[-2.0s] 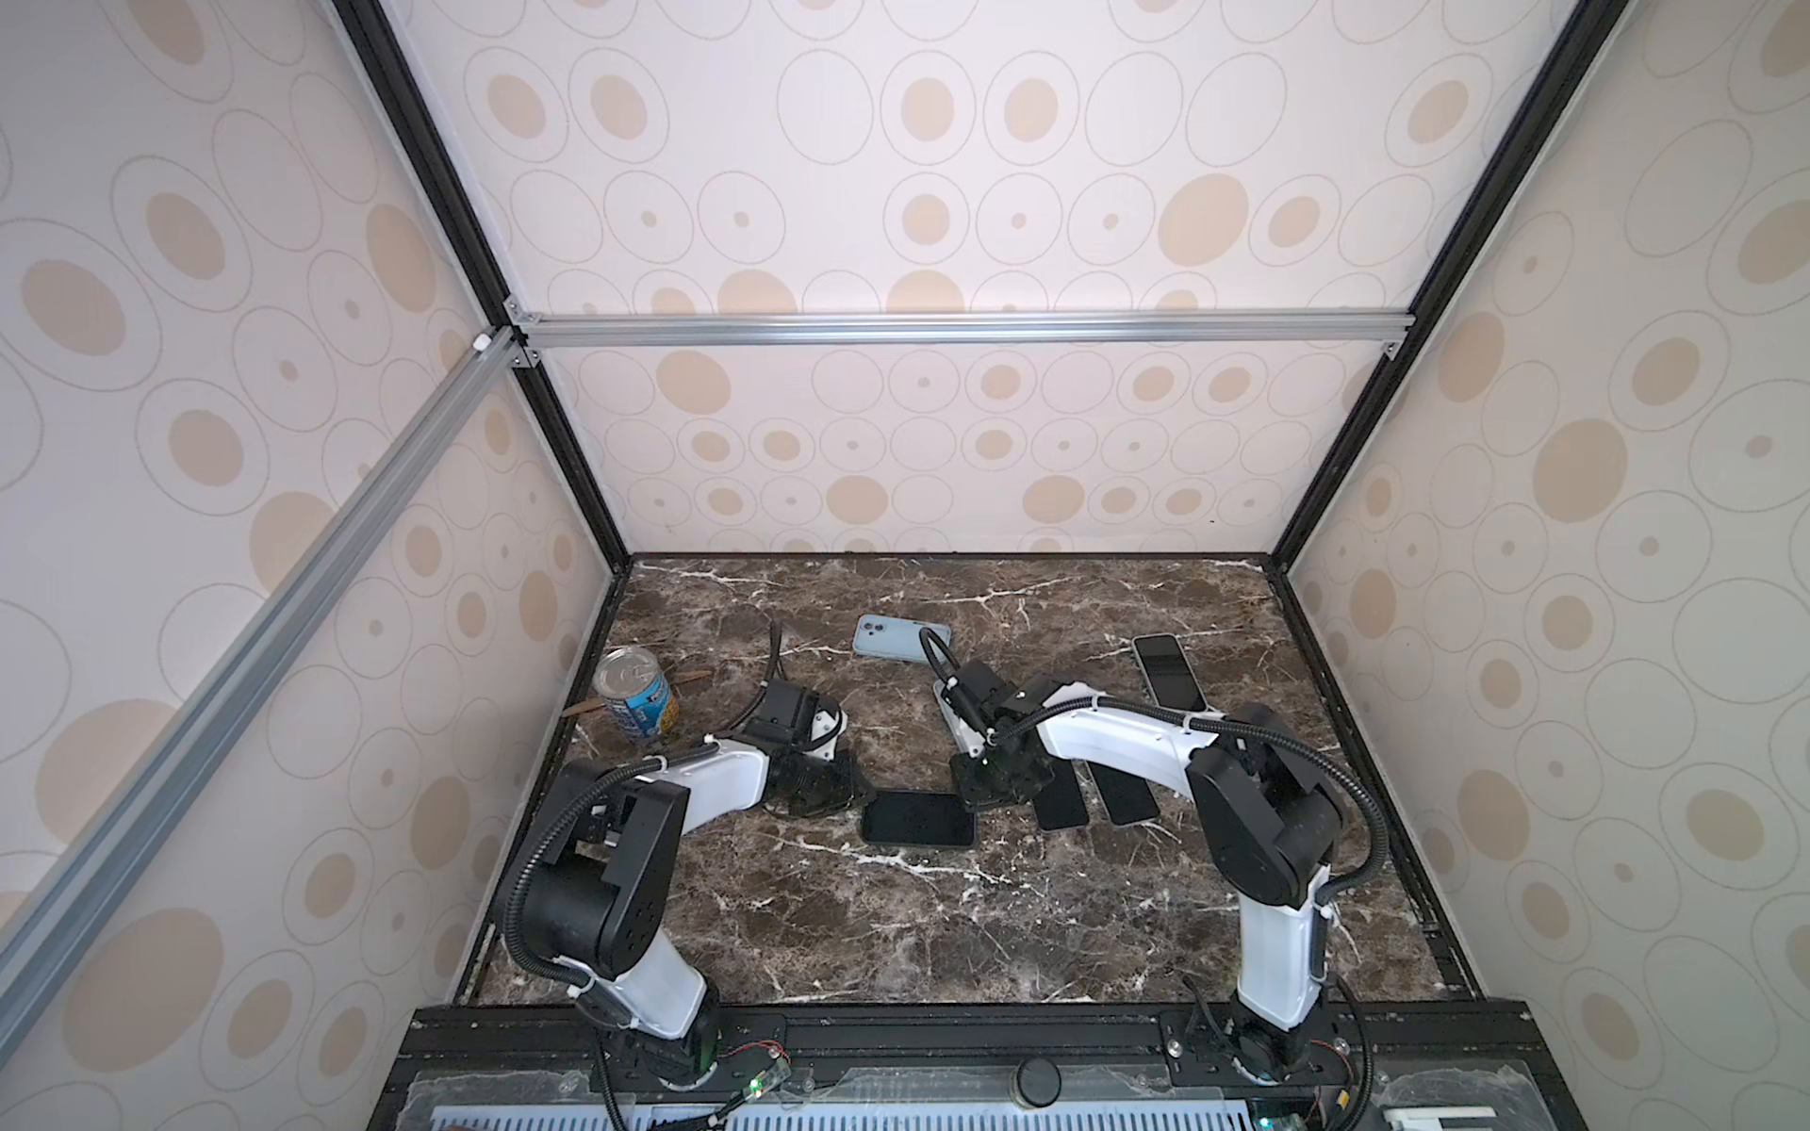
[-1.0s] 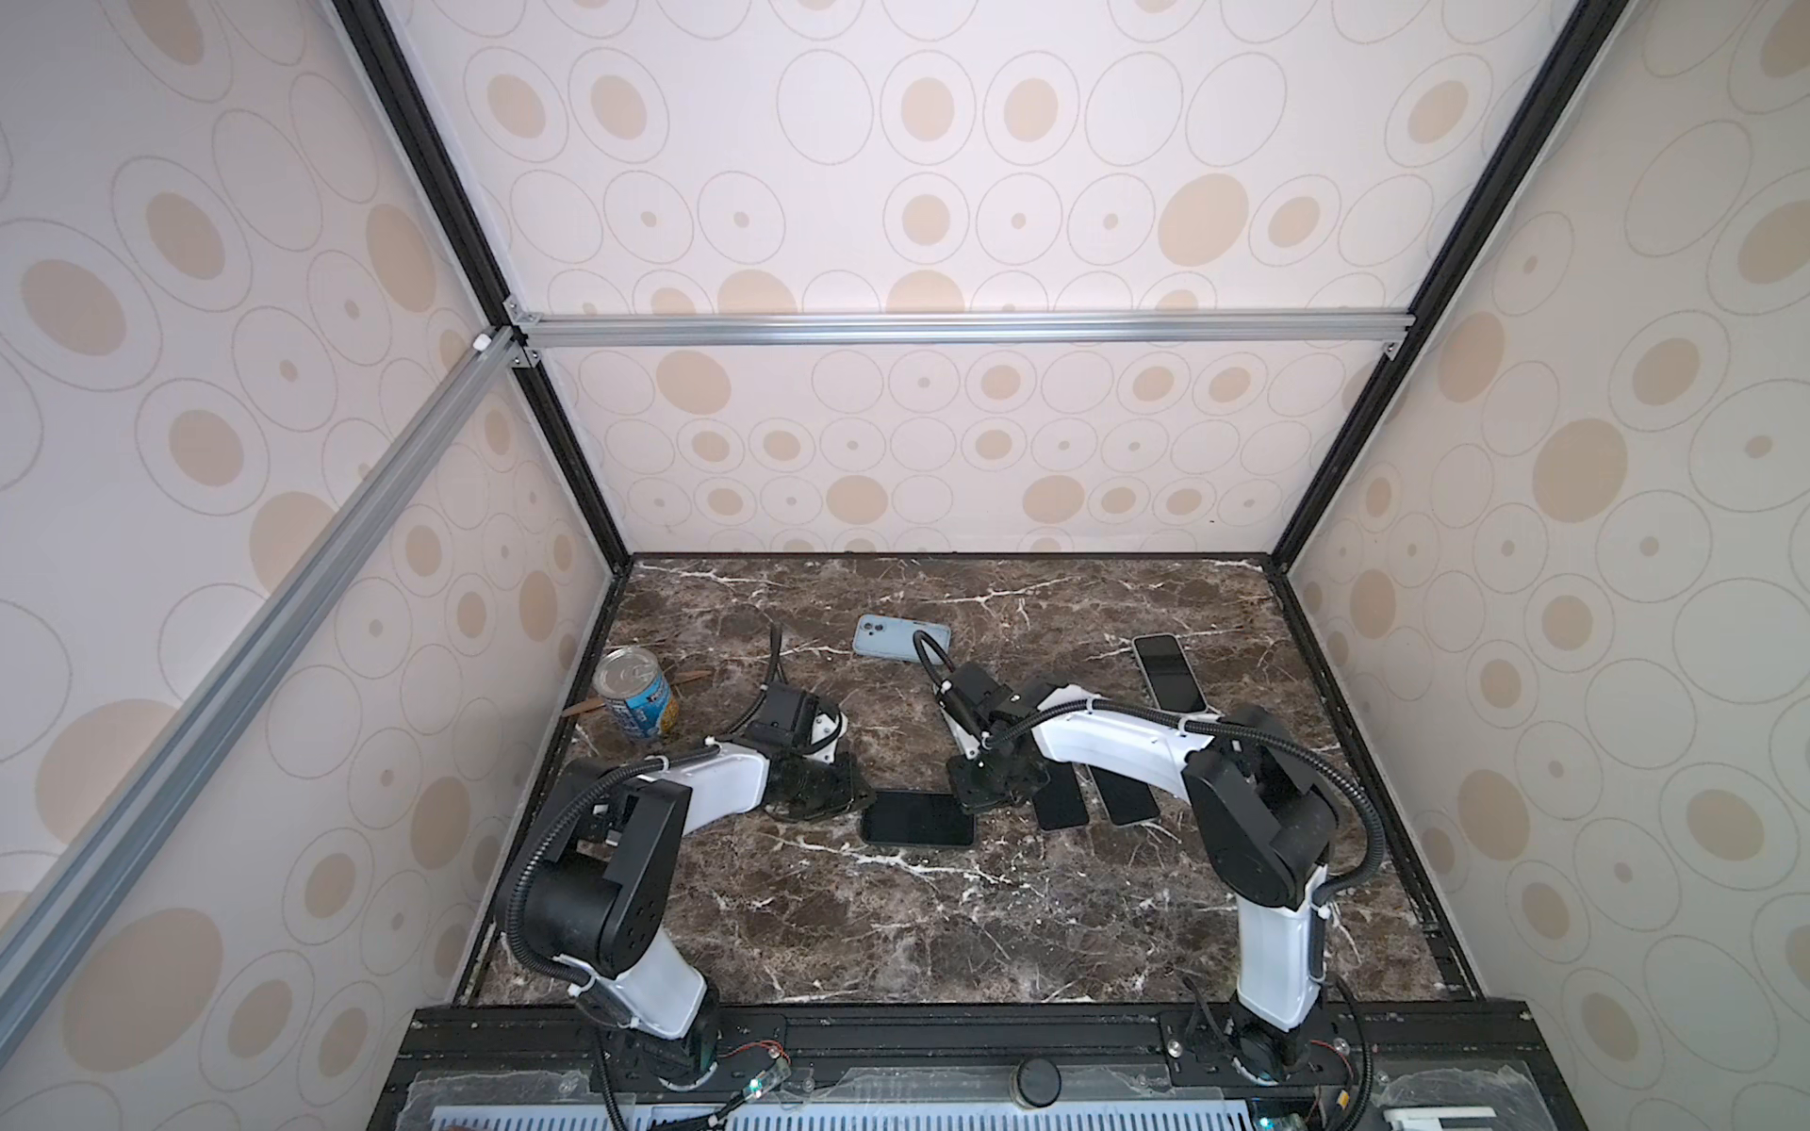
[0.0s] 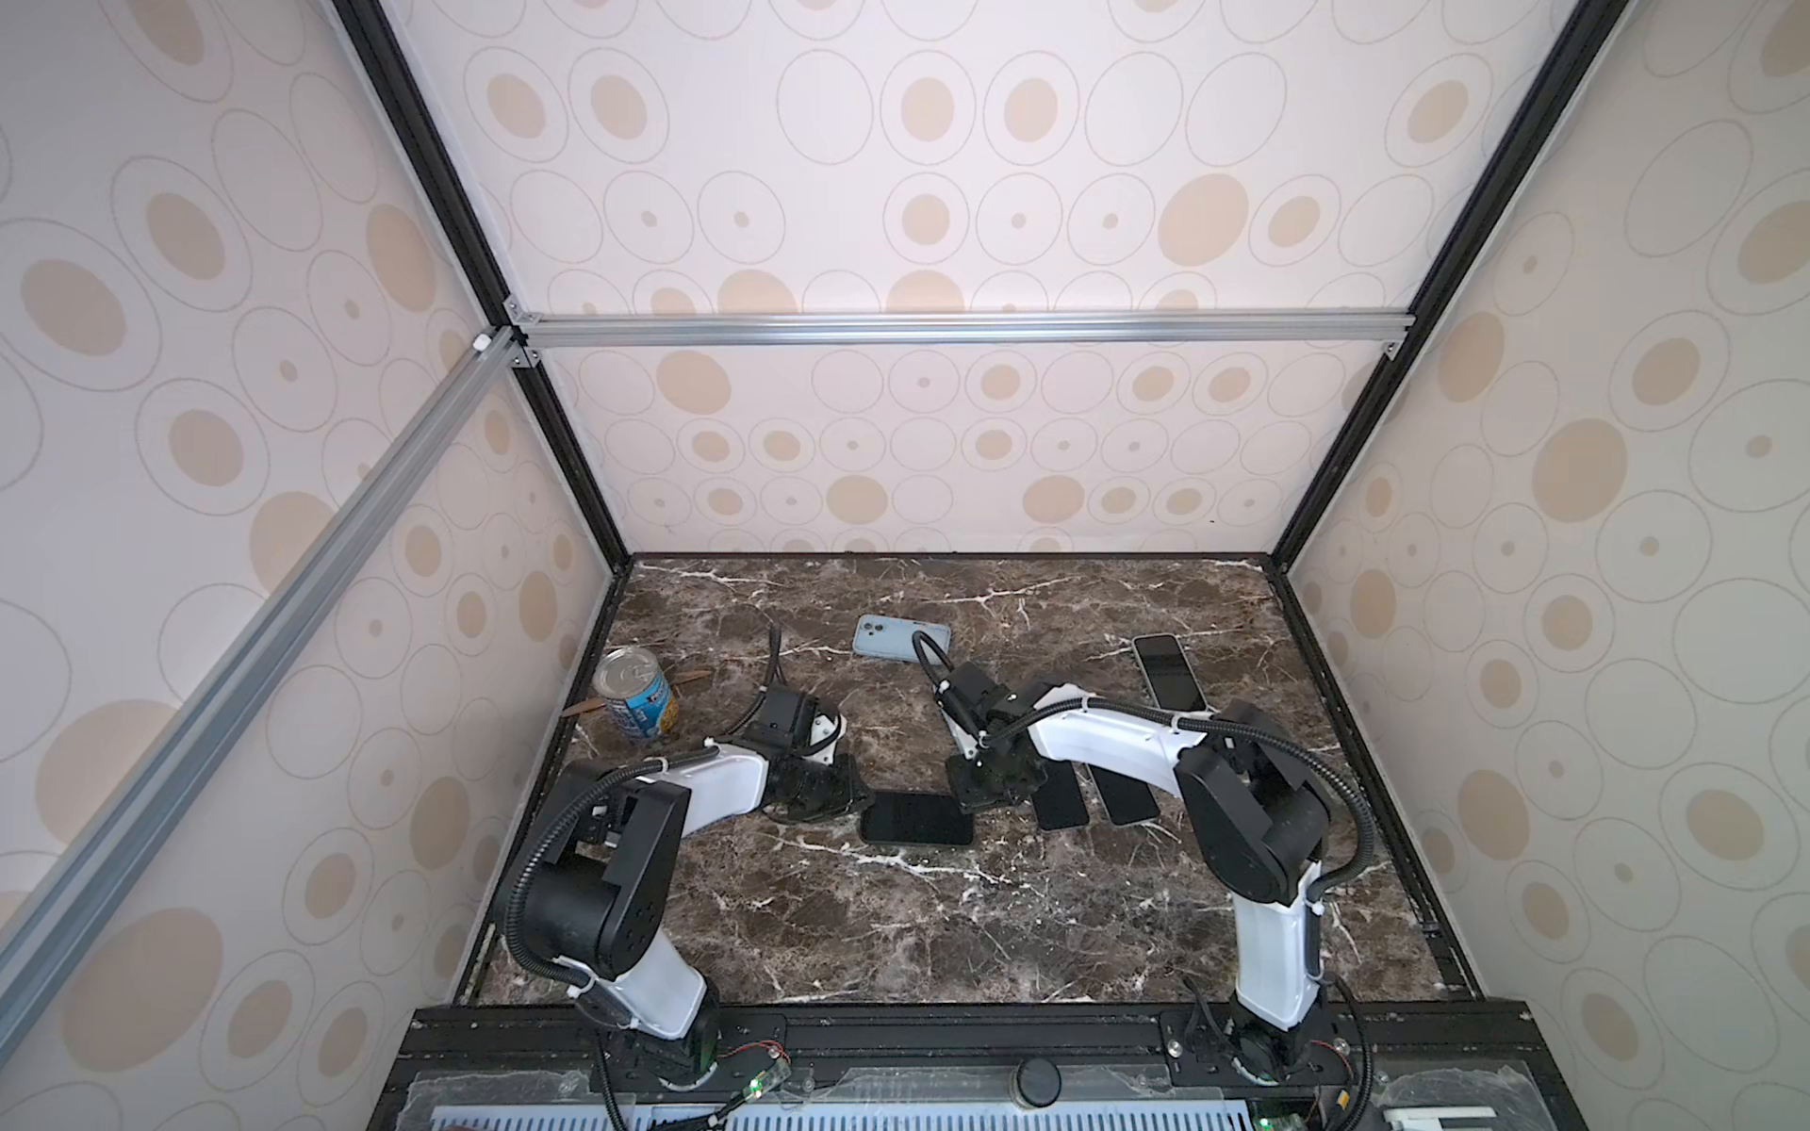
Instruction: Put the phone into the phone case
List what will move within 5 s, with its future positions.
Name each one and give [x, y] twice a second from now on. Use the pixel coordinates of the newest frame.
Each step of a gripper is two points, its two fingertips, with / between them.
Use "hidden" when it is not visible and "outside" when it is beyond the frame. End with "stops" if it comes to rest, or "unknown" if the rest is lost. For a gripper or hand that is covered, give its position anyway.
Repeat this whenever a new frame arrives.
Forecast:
black phone in black case: [916, 817] [916, 817] [916, 817] [916, 817] [916, 817] [916, 817] [915, 819] [912, 813] [929, 763] [995, 697] [1083, 639]
robot's left gripper: [866, 801]/[874, 798] [866, 782]/[873, 779] [835, 729]/[849, 727] [793, 726]/[831, 737] [776, 737]/[821, 750] [769, 735]/[816, 747] [766, 734]/[814, 747] [764, 734]/[813, 747] [765, 734]/[813, 746] [794, 718]/[837, 728] [834, 671]/[874, 681]
robot's right gripper: [973, 816]/[976, 816] [961, 807]/[970, 800] [910, 765]/[939, 728] [914, 827]/[922, 771] [917, 844]/[919, 790] [922, 850]/[922, 798] [918, 854]/[915, 802] [916, 847]/[919, 798] [915, 791]/[932, 744] [998, 692]/[1034, 666] [1061, 649]/[1103, 641]

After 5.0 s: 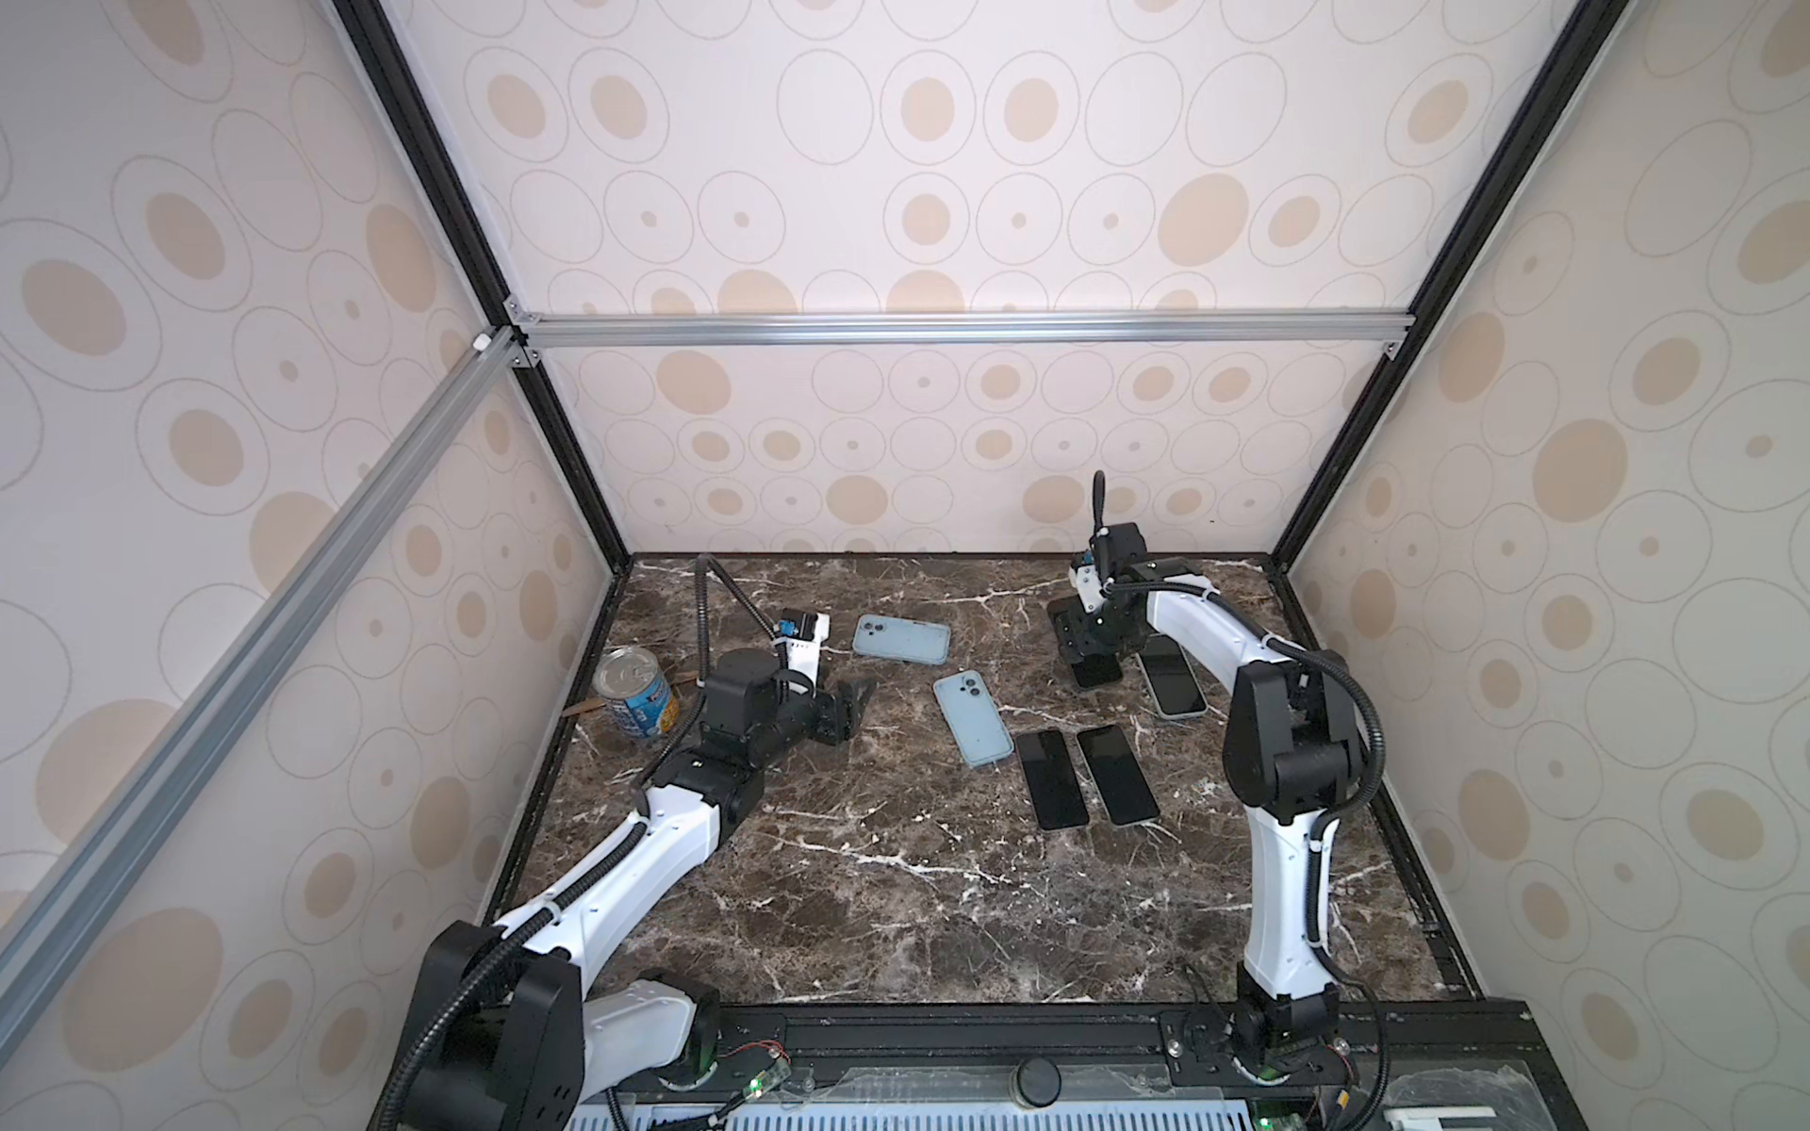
robot's left gripper: [834, 671]/[874, 681] [840, 674]/[879, 684] [840, 676]/[879, 686] [838, 674]/[878, 684] [831, 677]/[872, 685] [808, 698]/[852, 705] [789, 730]/[837, 738] stops
robot's right gripper: [1061, 649]/[1103, 641] [1069, 652]/[1109, 648] [1067, 654]/[1113, 650] [1065, 629]/[1122, 622] [1048, 598]/[1104, 587] [1003, 642]/[1053, 624] [942, 671]/[983, 661] [920, 682]/[960, 678] [908, 695]/[946, 692] [939, 691]/[981, 685] [955, 716]/[998, 708]

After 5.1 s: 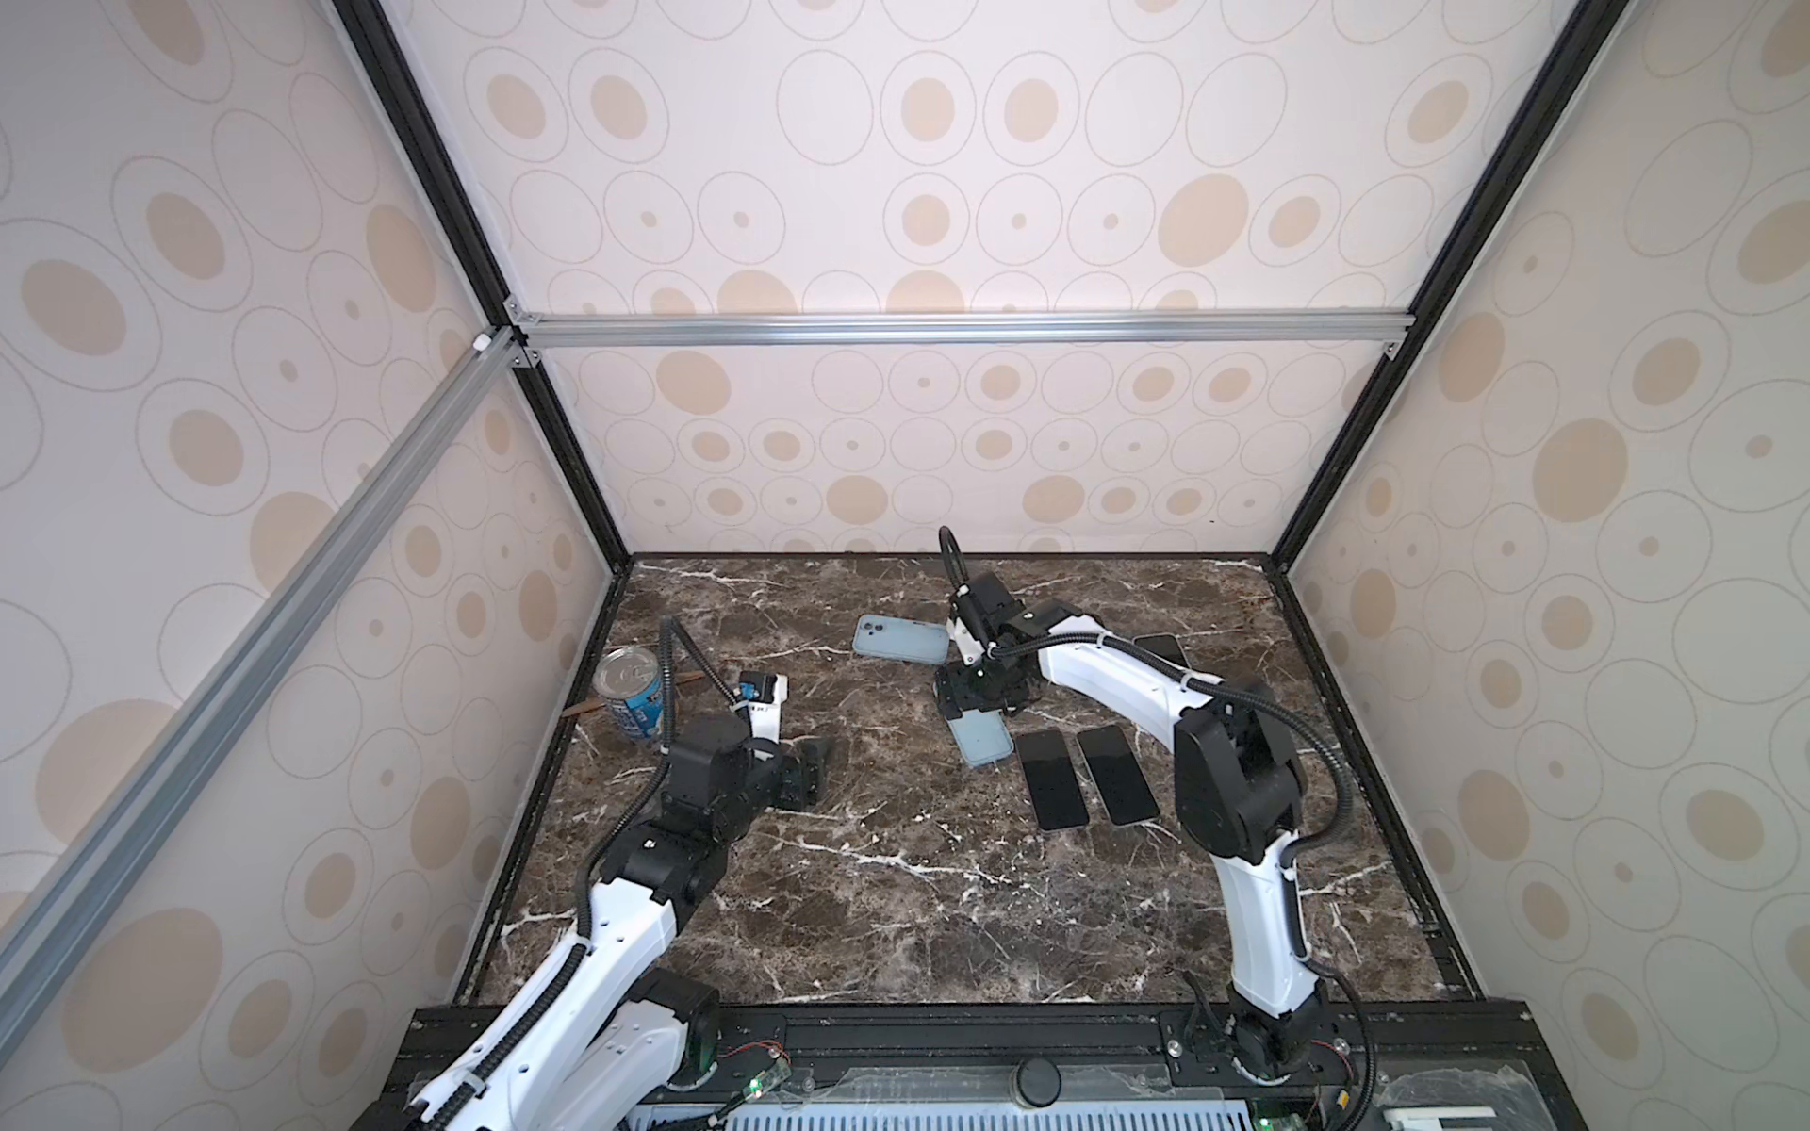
light blue phone case: [973, 718] [968, 720] [955, 748] [935, 818] [946, 849] [961, 862] stops
robot's left gripper: [784, 734]/[833, 741] [783, 733]/[832, 740] [784, 734]/[833, 741] [778, 731]/[828, 738] [772, 727]/[823, 733] [771, 727]/[822, 733] [777, 730]/[827, 735] [853, 759]/[896, 770] [870, 759]/[914, 774] stops
robot's right gripper: [941, 709]/[983, 700] [903, 696]/[942, 689] [872, 737]/[907, 728] [852, 847]/[884, 829] [876, 898]/[901, 871] [898, 918]/[922, 889] [932, 829]/[965, 802] [1031, 771]/[1081, 760] [1025, 786]/[1075, 776] stops

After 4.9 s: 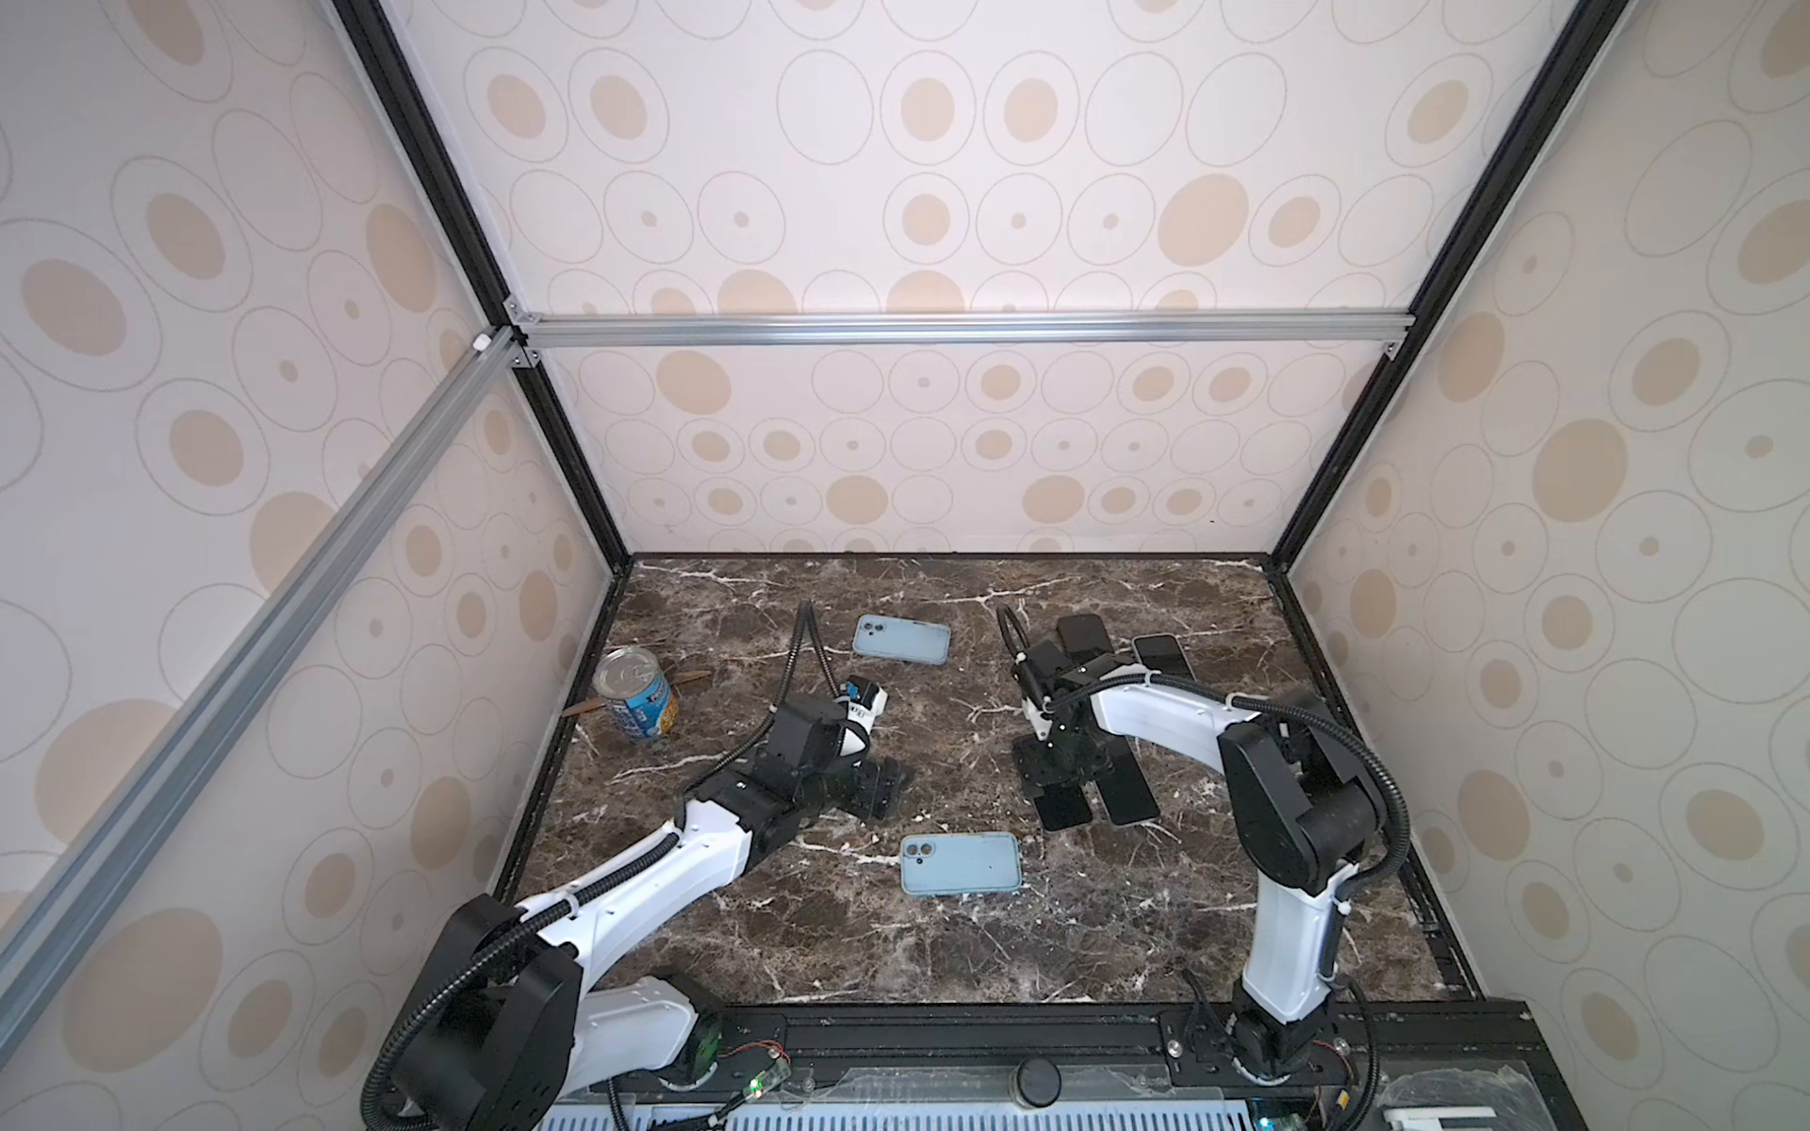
black phone: [1052, 780] [1041, 795] [1001, 763] [970, 755] [956, 752] [935, 714] [914, 676] [898, 635] [885, 599] [887, 608] [932, 659]
robot's left gripper: [868, 758]/[912, 773] [867, 757]/[912, 773] [869, 749]/[916, 763] [901, 719]/[936, 719] [912, 725]/[927, 723] [913, 720]/[915, 719] [869, 665]/[872, 665] [816, 616]/[818, 617] [816, 615]/[816, 617] [819, 622]/[819, 624] [757, 613]/[789, 624]
robot's right gripper: [1028, 792]/[1072, 780] [1021, 807]/[1061, 788] [984, 781]/[1020, 752] [954, 777]/[985, 738] [939, 776]/[967, 732] [934, 773]/[961, 728] [904, 671]/[959, 616] [998, 583]/[1024, 571] [967, 593]/[964, 572] [943, 603]/[942, 601] [970, 638]/[970, 637]

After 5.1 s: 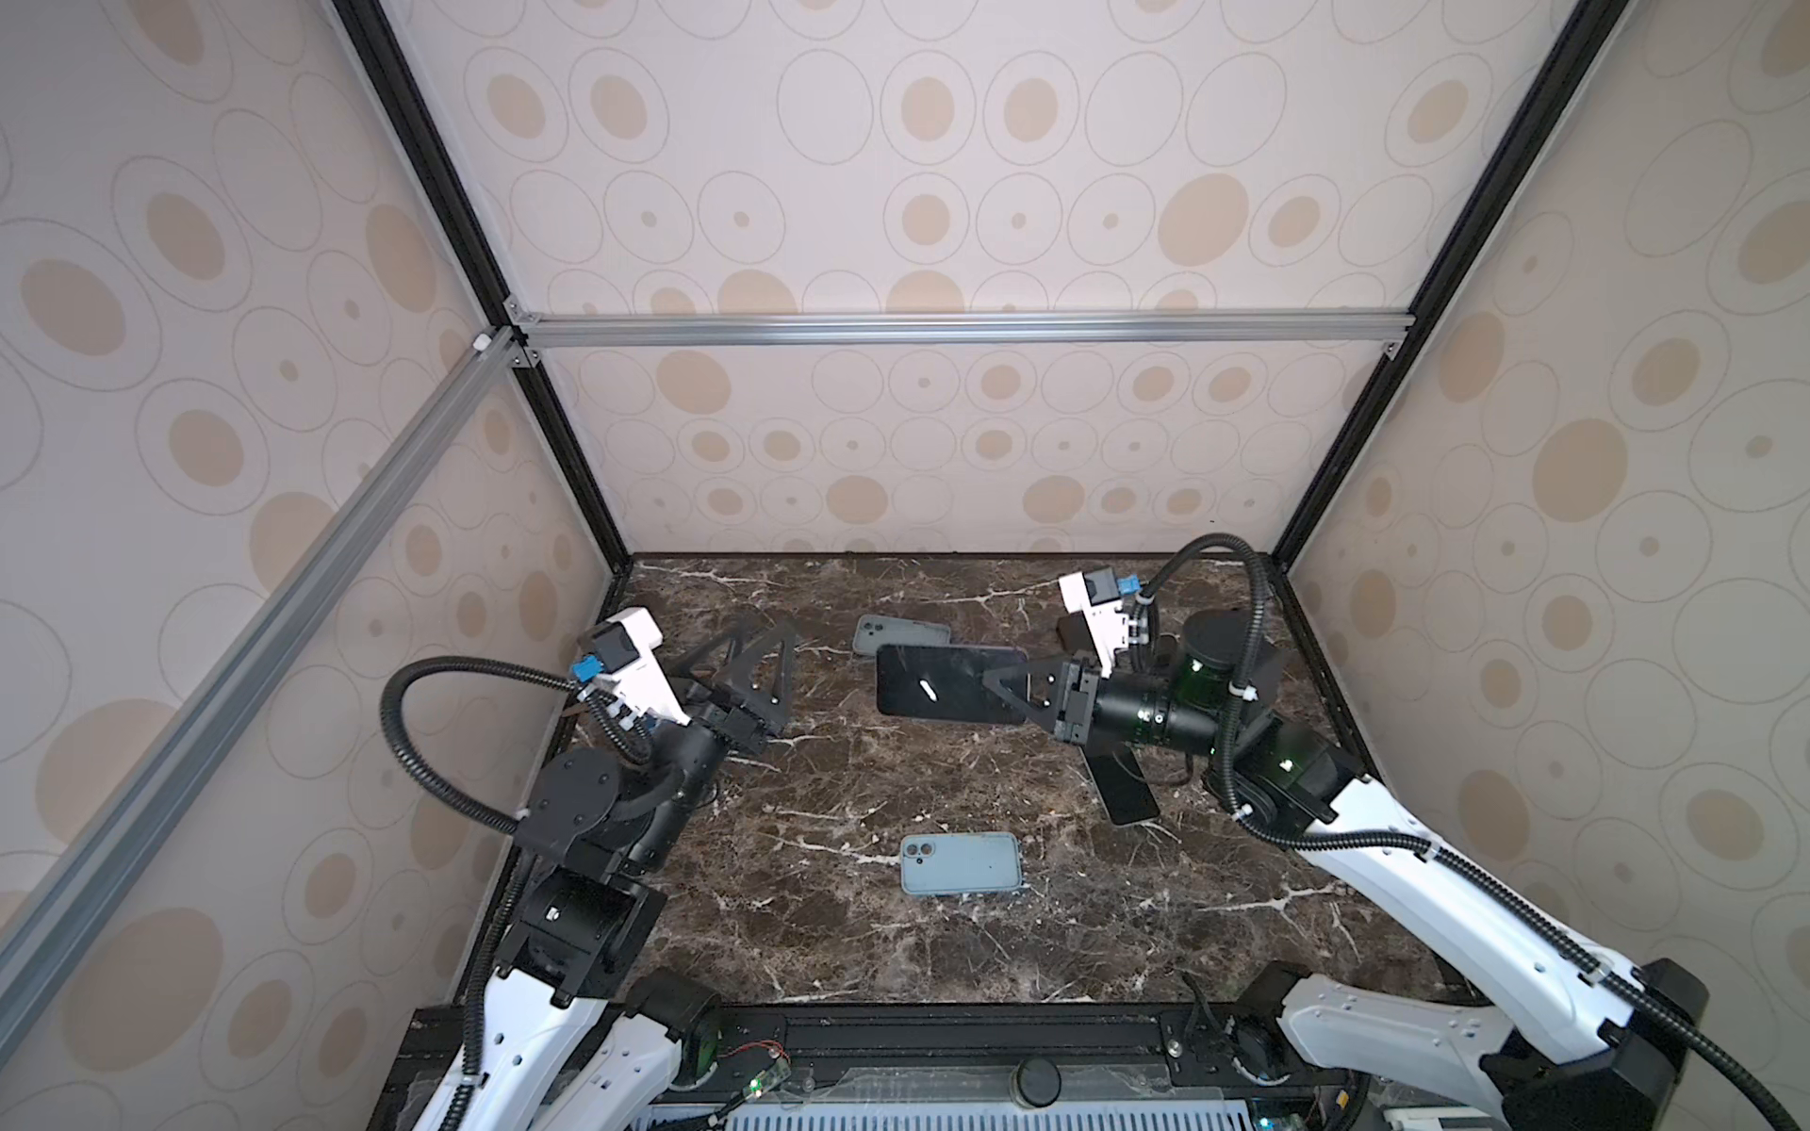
black phone: [953, 681] [1027, 851] [984, 840] [973, 842] stops
robot's left gripper: [749, 629]/[788, 631] [846, 783]/[877, 772] [880, 823]/[903, 812] [891, 839]/[906, 830] [891, 860]/[902, 854] [882, 864]/[891, 859] [888, 872]/[893, 868] [903, 892]/[905, 890] [910, 890]/[915, 886] [895, 864]/[909, 858] [905, 861]/[917, 855]
robot's right gripper: [986, 675]/[987, 674] [1035, 840]/[1037, 841] [993, 829]/[996, 829] [979, 824]/[982, 825] stops

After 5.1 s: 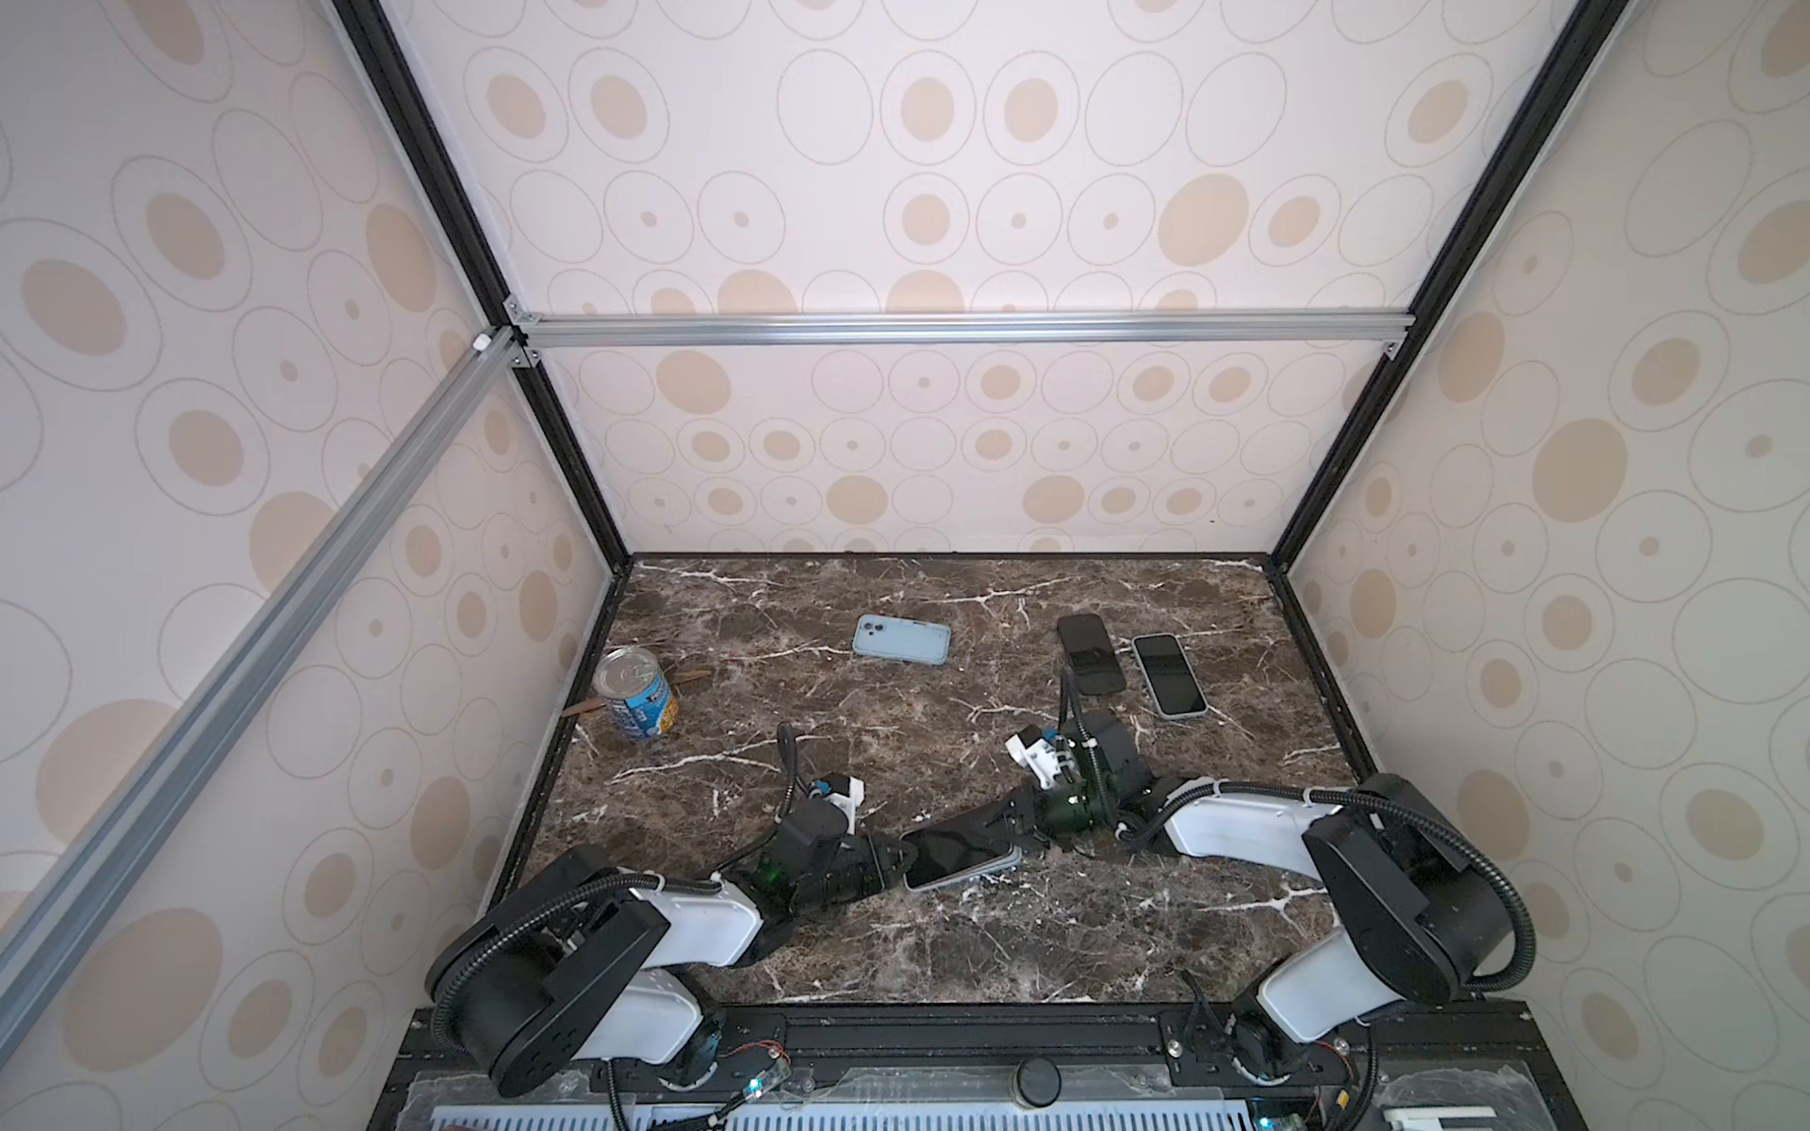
robot's right gripper: [980, 834]/[982, 835] [984, 837]/[995, 840] [1005, 837]/[1029, 841] [1029, 836]/[1045, 837] [1030, 855]/[1032, 855] [1023, 858]/[1025, 858] stops

